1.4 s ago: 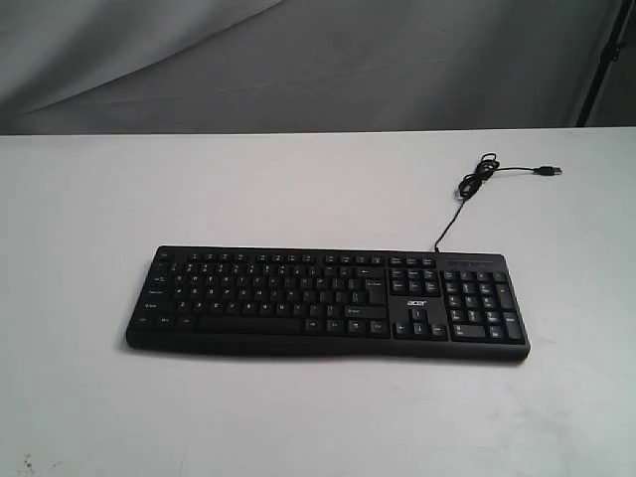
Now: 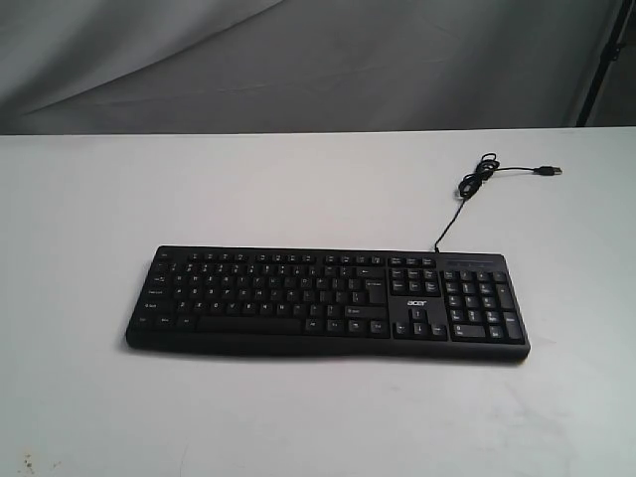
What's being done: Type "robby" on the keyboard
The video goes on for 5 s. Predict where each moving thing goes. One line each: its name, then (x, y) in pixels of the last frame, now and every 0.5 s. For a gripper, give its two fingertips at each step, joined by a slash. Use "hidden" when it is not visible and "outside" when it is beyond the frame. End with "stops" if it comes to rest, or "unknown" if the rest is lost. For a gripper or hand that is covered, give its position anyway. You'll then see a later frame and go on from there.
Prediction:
robot's right gripper: outside outside outside (417, 117)/(417, 117) (261, 232)/(261, 232) (209, 259)/(209, 259) (216, 253)/(216, 253) (214, 266)/(214, 266) (218, 272)/(218, 272) stops

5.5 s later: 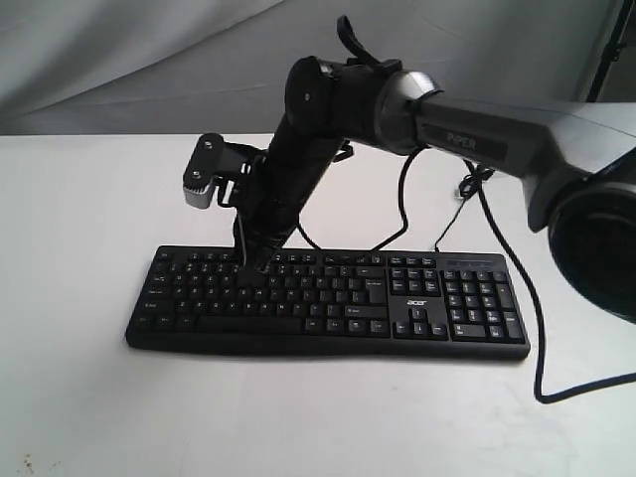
robot's right gripper: (237, 258)/(237, 258) (297, 274)/(297, 274) (291, 269)/(291, 269) (294, 271)/(294, 271) (297, 273)/(297, 273) (297, 275)/(297, 275) (285, 262)/(285, 262) (235, 282)/(235, 282) (229, 297)/(229, 297) (233, 293)/(233, 293) (237, 303)/(237, 303)

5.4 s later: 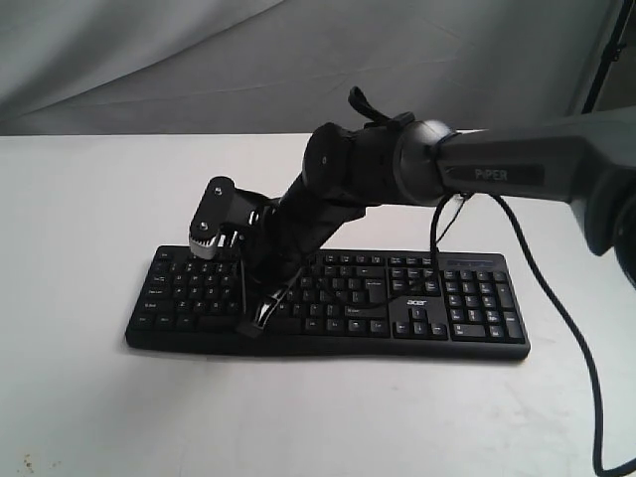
robot's right gripper: (235, 294)/(235, 294) (233, 284)/(233, 284) (240, 301)/(240, 301) (239, 298)/(239, 298) (239, 302)/(239, 302) (242, 260)/(242, 260) (247, 267)/(247, 267) (247, 270)/(247, 270) (249, 277)/(249, 277) (230, 196)/(230, 196) outside

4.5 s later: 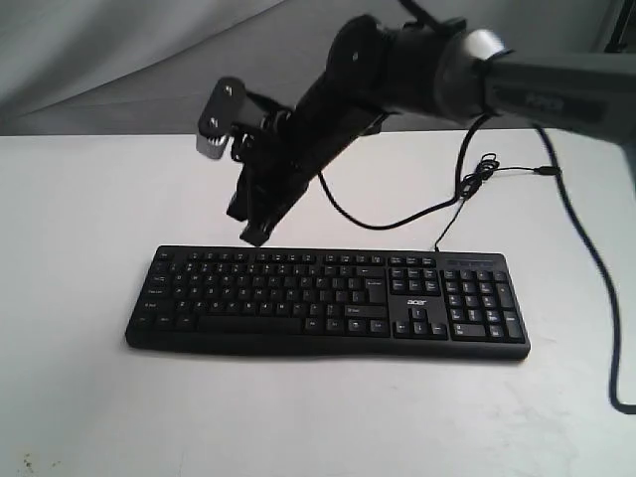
robot's right gripper: (232, 207)/(232, 207) outside outside outside outside outside outside outside outside outside outside

